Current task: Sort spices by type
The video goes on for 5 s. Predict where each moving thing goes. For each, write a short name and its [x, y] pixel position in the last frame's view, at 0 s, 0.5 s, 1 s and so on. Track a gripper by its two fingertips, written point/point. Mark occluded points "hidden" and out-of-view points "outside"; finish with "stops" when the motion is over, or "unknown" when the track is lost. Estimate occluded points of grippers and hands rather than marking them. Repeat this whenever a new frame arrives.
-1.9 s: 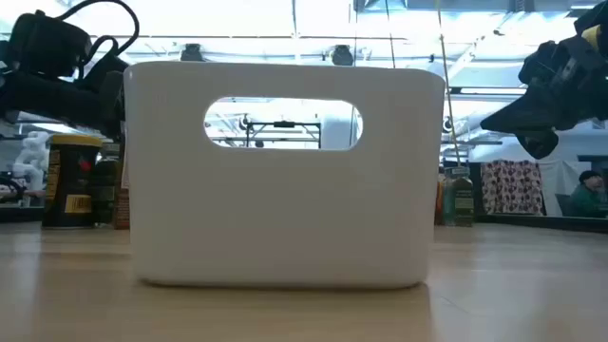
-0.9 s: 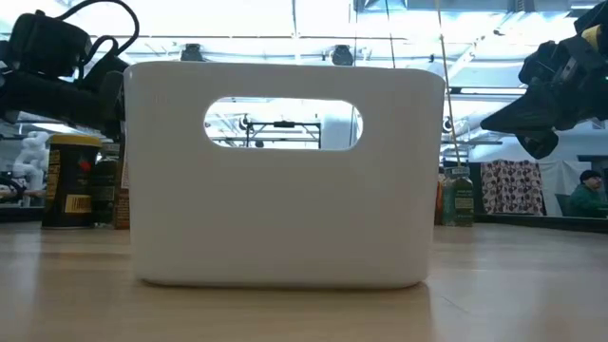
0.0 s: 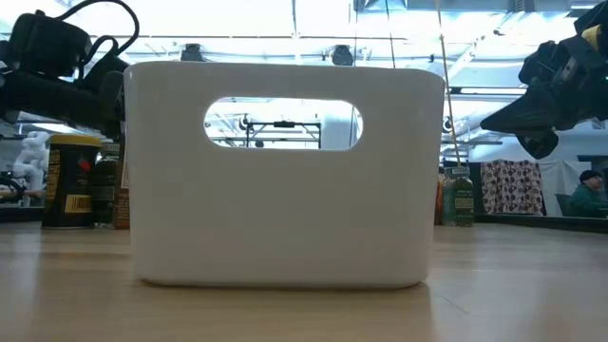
robot's left gripper: [179, 134]/[179, 134] [179, 133]/[179, 133] [182, 119]/[182, 118] [181, 123]/[181, 123] [183, 46]/[182, 44] [195, 59]/[187, 46] [197, 65]/[191, 53] stops
robot's right gripper: [484, 126]/[484, 126] [471, 68]/[471, 68] [453, 35]/[453, 35] [421, 19]/[421, 19] [399, 29]/[399, 36] [435, 81]/[448, 89] [451, 127]/[473, 127] [444, 160]/[464, 157] [453, 180]/[474, 176] [446, 186]/[467, 183] [457, 186]/[474, 183]

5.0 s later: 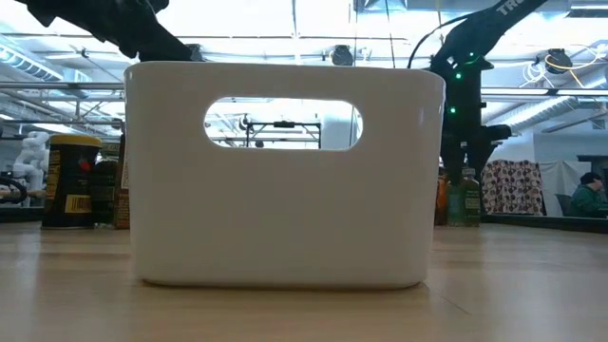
green-labelled spice bottle: [464, 198] [467, 193] hidden [337, 122] [314, 148] hidden hidden hidden hidden hidden hidden
robot's left gripper: [197, 67]/[190, 55] [194, 73]/[188, 61] [193, 76]/[186, 65] [178, 52]/[176, 42] [183, 60]/[180, 52] stops
robot's right gripper: [457, 186]/[474, 183] [459, 177]/[473, 176] [401, 113]/[414, 119] [330, 102]/[340, 111] [308, 138]/[318, 143] [307, 161]/[316, 163] [310, 162]/[314, 162] [312, 166]/[313, 164] [314, 174]/[315, 173] stops

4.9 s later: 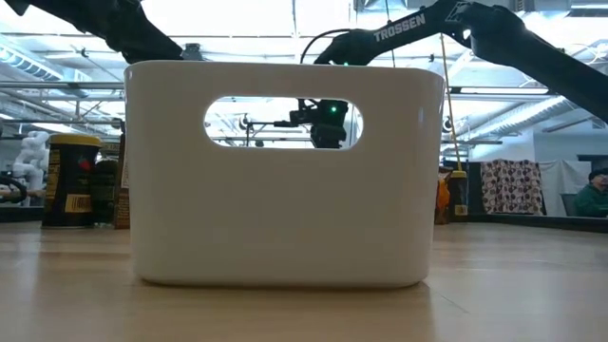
robot's left gripper: [183, 61]/[181, 52] [183, 61]/[181, 52] [184, 61]/[182, 51] [182, 64]/[182, 51] [143, 80]/[149, 67] [116, 91]/[121, 79] [110, 101]/[115, 91] [123, 128]/[121, 120] [129, 145]/[120, 140] [128, 149]/[115, 142] [132, 150]/[113, 141]
robot's right gripper: [318, 176]/[317, 173] [320, 174]/[319, 171] [318, 143]/[317, 140] [288, 119]/[283, 117] [184, 36]/[188, 45] [136, 69]/[148, 79] [127, 93]/[140, 100] [193, 96]/[198, 105] [240, 72]/[240, 84] [247, 76]/[248, 87] [247, 76]/[247, 87]

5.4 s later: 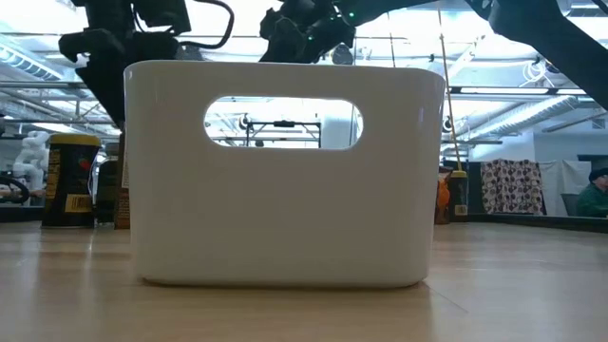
robot's left gripper: [143, 140]/[123, 130] [138, 151]/[116, 143] [138, 161]/[116, 155] [132, 171]/[117, 167] [148, 147]/[136, 145] [224, 116]/[217, 114] [277, 158]/[268, 155] [297, 173]/[284, 171] [295, 144]/[280, 138] [233, 108]/[223, 95] [231, 88]/[222, 73]
robot's right gripper: [247, 76]/[247, 88] [248, 78]/[248, 89] [248, 78]/[249, 89] [251, 84]/[252, 94] [277, 77]/[279, 87] [334, 48]/[334, 61] [360, 71]/[359, 86] [369, 110]/[370, 124] [355, 116]/[357, 130] [320, 101]/[317, 113] [288, 129]/[286, 135]

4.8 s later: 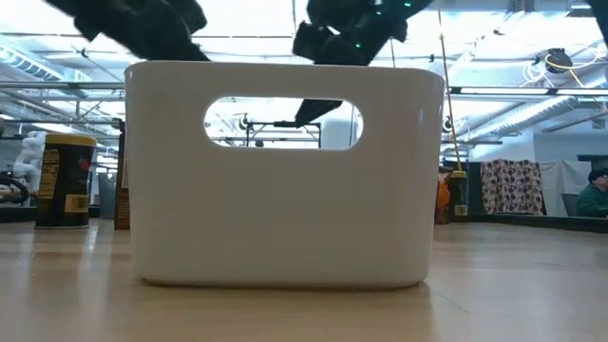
dark green spice bottle: hidden hidden hidden hidden hidden [274, 131] [280, 143] [283, 167] hidden hidden hidden
robot's left gripper: [230, 92]/[221, 76] [229, 95]/[219, 84] [228, 96]/[218, 86] [228, 97]/[219, 86] [228, 97]/[219, 87] [218, 99]/[211, 91] stops
robot's right gripper: [297, 118]/[295, 125] [282, 140]/[279, 146] [290, 153]/[285, 159] [286, 159]/[283, 165] [284, 159]/[281, 163] [271, 78]/[269, 85] [282, 126]/[283, 128] [285, 149]/[282, 148] [296, 161]/[291, 158] [298, 172]/[291, 168] [301, 178]/[293, 172]

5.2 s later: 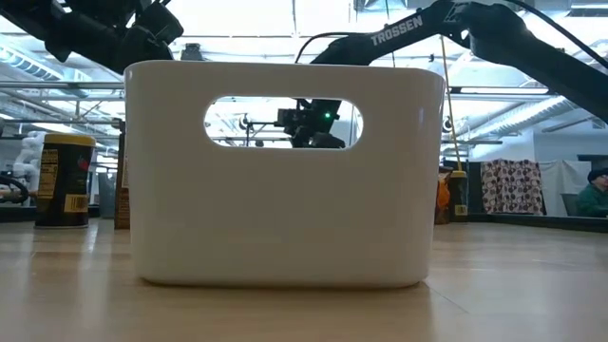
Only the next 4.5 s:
robot's left gripper: [216, 100]/[208, 92] [216, 100]/[208, 92] [216, 100]/[208, 92] [217, 98]/[209, 88] [216, 87]/[203, 74] [217, 68]/[199, 52] [219, 55]/[199, 35] [225, 71]/[206, 50] [231, 59]/[213, 38] [231, 59]/[213, 39]
robot's right gripper: [301, 178]/[293, 173] [301, 176]/[293, 169] [297, 141]/[291, 137] [331, 68]/[325, 82] [361, 0]/[352, 20] outside [560, 47]/[544, 65] [594, 48]/[557, 80] outside/[581, 71] outside/[594, 100]

